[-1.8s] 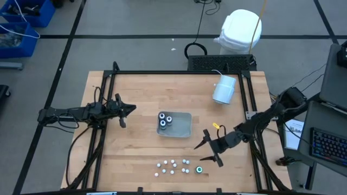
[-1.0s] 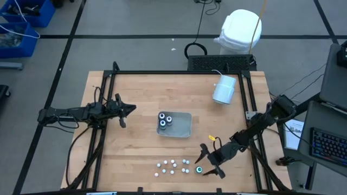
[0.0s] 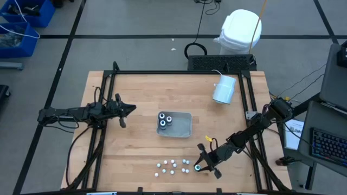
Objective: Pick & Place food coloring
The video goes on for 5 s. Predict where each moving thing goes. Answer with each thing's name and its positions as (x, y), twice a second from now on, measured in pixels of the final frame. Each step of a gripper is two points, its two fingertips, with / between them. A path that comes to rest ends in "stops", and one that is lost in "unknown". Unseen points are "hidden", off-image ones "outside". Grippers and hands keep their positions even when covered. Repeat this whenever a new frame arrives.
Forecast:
green food coloring bottle: (198, 167) (188, 155) (175, 134) (171, 126) stops
robot's left gripper: (137, 106)/(137, 107) (137, 106)/(137, 107) (137, 106)/(137, 107) (137, 106)/(137, 107) (137, 106)/(137, 107) (137, 106)/(137, 107) (137, 106)/(137, 107) (137, 106)/(137, 107) (137, 106)/(137, 107) (138, 110)/(138, 111) (140, 119)/(140, 120)
robot's right gripper: (196, 171)/(194, 167) (188, 161)/(186, 156) (170, 128)/(171, 124) (167, 127)/(168, 123) (167, 127)/(168, 123) (167, 127)/(167, 123) (167, 127)/(168, 123) (165, 128)/(167, 122) (169, 135)/(169, 125) (193, 140)/(192, 133) (201, 125)/(201, 124)

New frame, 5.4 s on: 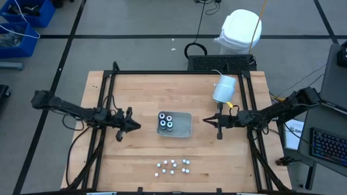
robot's left gripper: (142, 127)/(141, 129) (142, 144)/(141, 146) (164, 165)/(163, 166) (162, 163)/(161, 164) (159, 174)/(159, 176) (156, 168)/(156, 170) (159, 167)/(159, 170) (157, 172)/(157, 181) stops
robot's right gripper: (202, 120)/(202, 120) (202, 119)/(202, 119) (203, 119)/(203, 119) (203, 117)/(203, 117) (203, 127)/(203, 127) (209, 128)/(209, 128) stops

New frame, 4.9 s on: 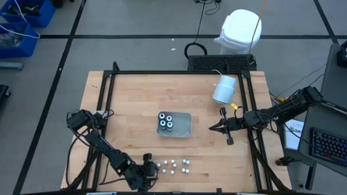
small white cap: hidden hidden (163, 180) (184, 151) hidden hidden hidden hidden hidden hidden hidden
robot's left gripper: (159, 171)/(158, 180) (158, 176)/(158, 179) (163, 180)/(162, 183) (188, 149)/(188, 152) (191, 122)/(192, 124) (188, 120)/(188, 123) (189, 125)/(188, 127) stops

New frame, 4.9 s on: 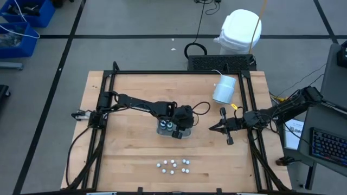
robot's left gripper: (189, 125)/(188, 127) (188, 126)/(187, 128) (188, 125)/(188, 128) (188, 126)/(188, 129) (188, 125)/(187, 131) (188, 120)/(187, 128) (164, 117)/(164, 118) (149, 114)/(149, 114) (142, 118)/(142, 118) (134, 114)/(134, 114) (137, 107)/(137, 108)

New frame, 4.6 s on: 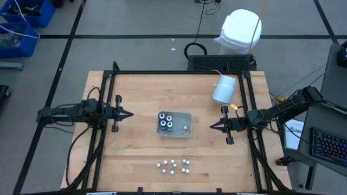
robot's left gripper: (135, 115)/(135, 115) (137, 108)/(138, 108) stops
robot's right gripper: (210, 127)/(210, 127) (201, 132)/(201, 132) (182, 167)/(182, 167) (183, 169)/(183, 169) (190, 175)/(190, 170) (187, 174)/(186, 168) (186, 176)/(186, 171) (187, 174)/(187, 169) stops

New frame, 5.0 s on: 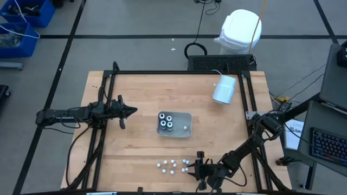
small white cap: (187, 170) (187, 170) (187, 171) (186, 166) (186, 157) (183, 145) (177, 126) stops
robot's right gripper: (187, 173)/(187, 168) (185, 173)/(185, 168) (185, 175)/(185, 169) (185, 173)/(185, 170) (187, 172)/(187, 170) (181, 143)/(182, 141) (175, 125)/(176, 123) (173, 128)/(174, 127) stops

